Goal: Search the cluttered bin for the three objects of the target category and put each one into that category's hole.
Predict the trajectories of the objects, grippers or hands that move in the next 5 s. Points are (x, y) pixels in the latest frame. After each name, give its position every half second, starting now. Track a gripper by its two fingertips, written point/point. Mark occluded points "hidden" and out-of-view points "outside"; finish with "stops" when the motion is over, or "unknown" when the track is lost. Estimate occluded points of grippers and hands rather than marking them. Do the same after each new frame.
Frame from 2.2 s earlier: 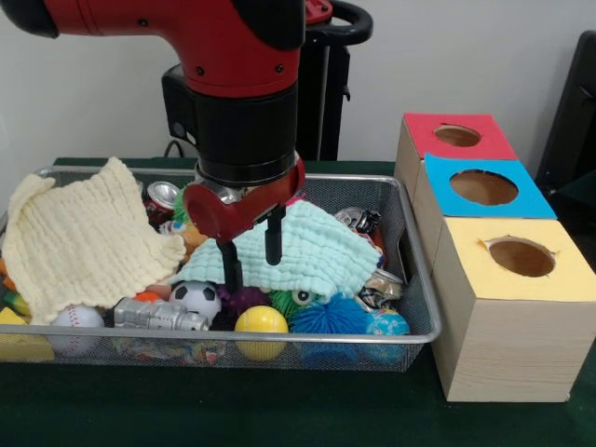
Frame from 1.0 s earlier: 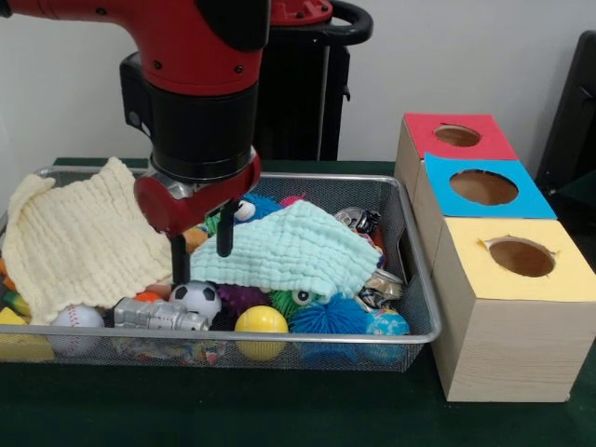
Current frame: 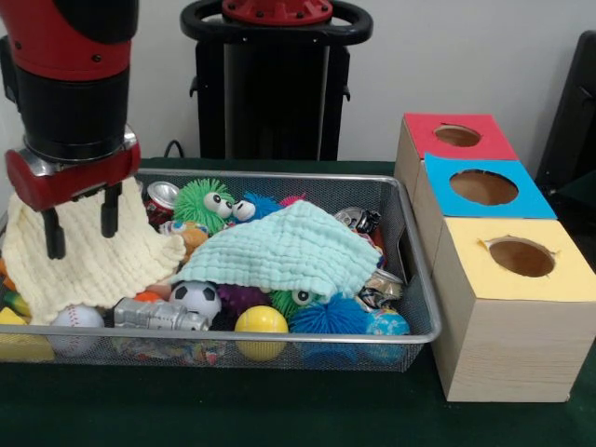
gripper: (100, 240)/(62, 258) (72, 226)/(34, 243) (56, 223)/(18, 240) (61, 232)/(25, 250) (62, 238)/(29, 256) (73, 244)/(43, 262) (70, 244)/(40, 262) (65, 248)/(52, 256) (52, 254)/(52, 254) (51, 251)/(51, 251) (70, 231)/(70, 231)

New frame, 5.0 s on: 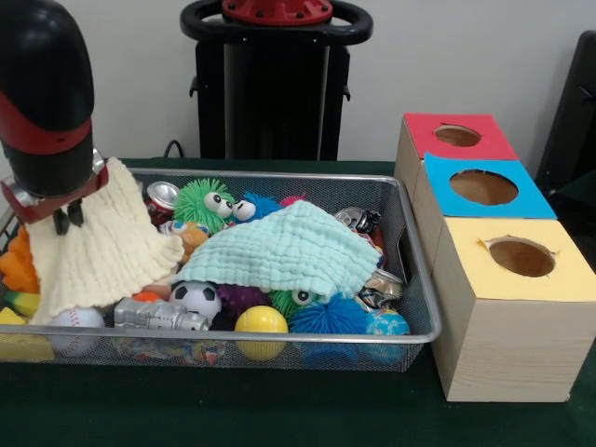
cream cloth: (94, 240) (103, 230) (116, 221) (149, 221) (185, 230) (199, 233) (218, 246) (246, 249) (240, 250) (230, 253) (224, 254)
gripper: (70, 231)/(70, 231) (99, 200)/(99, 200) (135, 174)/(135, 174) (182, 186)/(182, 186) (223, 191)/(223, 191) (241, 194)/(241, 194) (273, 225)/(273, 225) (313, 241)/(313, 241) (311, 230)/(291, 252) (307, 229)/(286, 251) (295, 223)/(273, 245)

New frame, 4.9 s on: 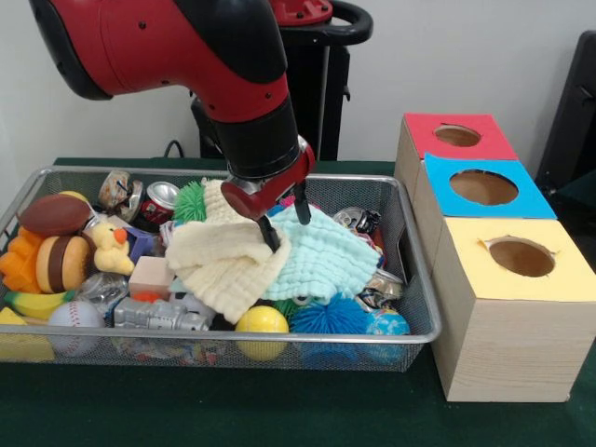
cream cloth: (226, 254) (220, 254) (215, 259) (208, 265) (203, 266) (202, 266) (200, 262) (196, 255) (183, 250) (199, 253) (199, 253)
gripper: (302, 227)/(281, 249) (288, 220)/(265, 241) (263, 247)/(239, 268) (241, 273)/(216, 293) (221, 291)/(196, 311) (222, 291)/(197, 311) (218, 274)/(193, 295) (191, 251)/(164, 273) (151, 249)/(119, 269) (135, 244)/(101, 263) (137, 246)/(103, 265)

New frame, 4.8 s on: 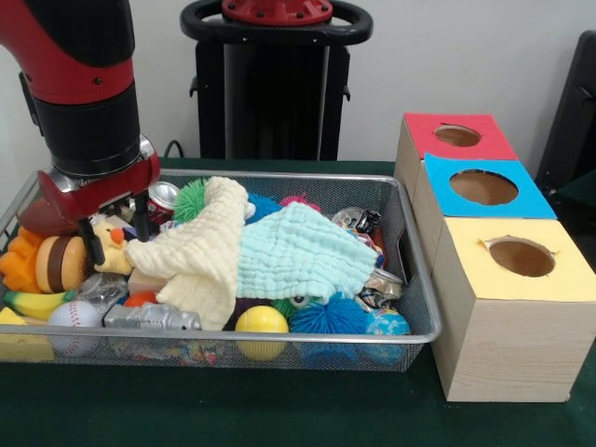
gripper: (136, 245)/(103, 264) (139, 250)/(106, 270) (136, 255)/(104, 274) (121, 253)/(89, 272) (107, 257)/(74, 275) (92, 261)/(59, 279) (96, 265)/(63, 283) (103, 281)/(71, 299) (105, 286)/(73, 304) (101, 289)/(69, 307) (95, 290)/(63, 308)

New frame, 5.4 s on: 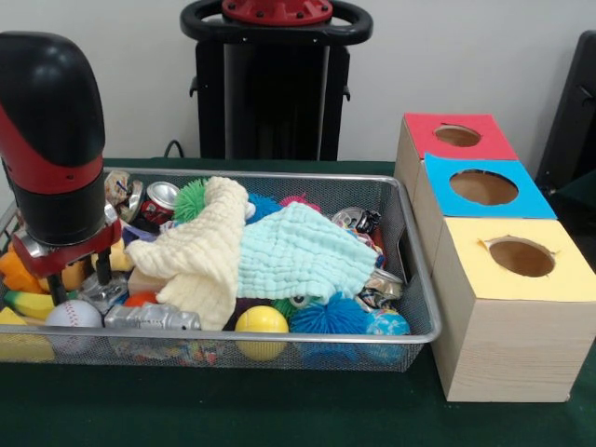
white baseball: (74, 328) (74, 326) (73, 324) (72, 320) (71, 321) (72, 322) (73, 324) (77, 324) (80, 326) (86, 328) (90, 329)
gripper: (98, 288)/(66, 306) (97, 286)/(65, 305) (101, 284)/(69, 303) (105, 283)/(74, 301) (108, 285)/(77, 304) (111, 289)/(90, 303) (130, 308)/(130, 308) (158, 313)/(158, 313) (162, 312)/(162, 312) (156, 319)/(156, 319) (159, 315)/(155, 319)

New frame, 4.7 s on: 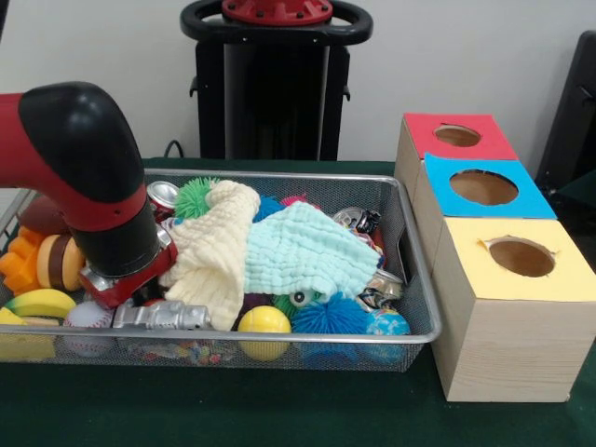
long silver toy: (161, 318) (161, 318) (165, 319) (175, 318) (188, 318) (178, 318) stops
white baseball: (90, 329) (90, 329) (90, 329) (90, 329) (90, 329) (78, 329) (72, 329) stops
gripper: (155, 319)/(155, 319) (159, 315)/(155, 319) (159, 315)/(155, 319) (152, 309)/(140, 317) (161, 305)/(144, 319) (151, 308)/(126, 328) (130, 313)/(108, 334) (128, 313)/(107, 334) (123, 311)/(103, 332) (121, 309)/(101, 330) (117, 313)/(106, 325)

